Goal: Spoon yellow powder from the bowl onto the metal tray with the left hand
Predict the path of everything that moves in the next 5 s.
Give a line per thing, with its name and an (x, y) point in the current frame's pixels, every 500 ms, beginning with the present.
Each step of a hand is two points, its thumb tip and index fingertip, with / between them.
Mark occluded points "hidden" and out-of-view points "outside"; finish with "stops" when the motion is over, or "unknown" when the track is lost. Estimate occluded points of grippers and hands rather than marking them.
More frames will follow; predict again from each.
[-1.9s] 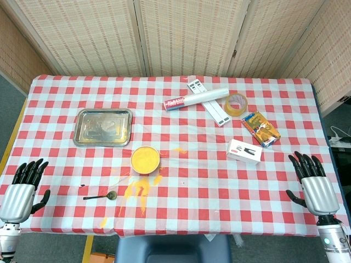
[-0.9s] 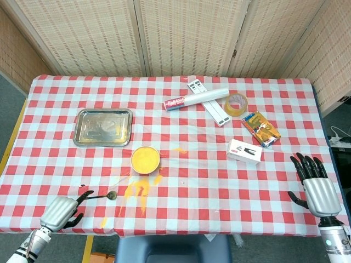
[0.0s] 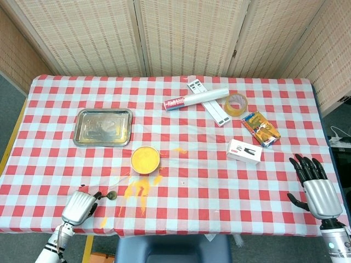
small metal spoon: (103, 196) (103, 196) (103, 196) (103, 196) (101, 195) (96, 192) (97, 187) (113, 167) (130, 154) (144, 155) (143, 159)
left robot hand: (97, 204)/(100, 193) (99, 199)/(103, 189) (102, 199)/(106, 190) (104, 198)/(108, 190) (103, 197)/(107, 190) (100, 193)/(103, 186) (100, 188)/(104, 181) (118, 169)/(121, 162) (135, 156)/(138, 149) (146, 155)/(149, 147) (145, 159)/(148, 153)
right robot hand: (288, 194)/(290, 158) (288, 195)/(290, 159) (289, 195)/(290, 159) (289, 195)/(291, 159) (289, 195)/(291, 159) (290, 195)/(291, 159) (290, 195)/(292, 159) (293, 194)/(296, 157) (295, 192)/(299, 156) (297, 191)/(302, 154) (295, 193)/(299, 156)

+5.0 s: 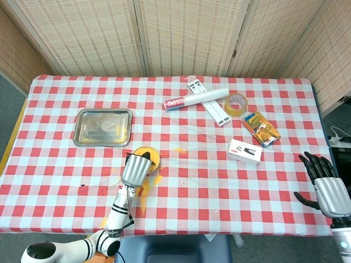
left robot hand: (145, 159)/(148, 153) (142, 161)/(146, 155) (138, 158)/(145, 143) (133, 155)/(135, 147) (126, 152)/(129, 144) (124, 153)/(127, 147) (122, 161)/(124, 153) (120, 163)/(123, 153) (117, 163)/(121, 153) (117, 162)/(120, 154) (120, 161)/(123, 154)

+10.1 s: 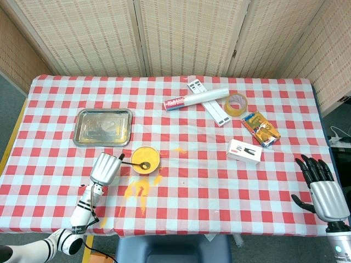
small metal spoon: (135, 164) (135, 164) (135, 167) (134, 168) (134, 165) (134, 161) (132, 159) (131, 159) (130, 152) (130, 162) (129, 157)
left robot hand: (120, 162)/(123, 154) (121, 162)/(123, 155) (121, 163)/(123, 155) (120, 161)/(123, 154) (120, 158)/(123, 149) (121, 155)/(123, 146) (121, 153)/(123, 145) (122, 153)/(123, 145) (121, 147)/(121, 138) (120, 157)/(121, 147) (120, 152)/(120, 142)

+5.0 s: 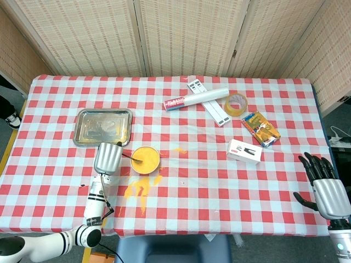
small metal spoon: (129, 157) (132, 154) (131, 149) (132, 152) (133, 154) (131, 151) (133, 156) (132, 159) (130, 161) (128, 155) (131, 154)
left robot hand: (120, 152)/(120, 142) (121, 149)/(121, 140) (122, 144)/(122, 136) (124, 148)/(125, 139) (124, 149)/(125, 140) (124, 146)/(125, 137) (125, 152)/(125, 143) (123, 154)/(123, 145) (121, 155)/(122, 146) (121, 149)/(121, 139) (122, 148)/(123, 139)

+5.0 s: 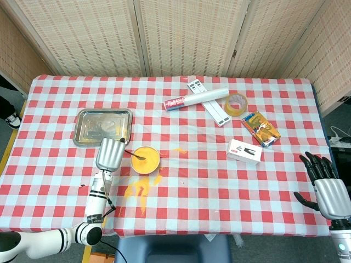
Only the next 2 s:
small metal spoon: (131, 154) (130, 156) (119, 130) (110, 122) (110, 129)
left robot hand: (122, 148)/(123, 139) (118, 150)/(120, 140) (103, 125)/(104, 116) (94, 118)/(96, 109) (95, 125)/(96, 115)

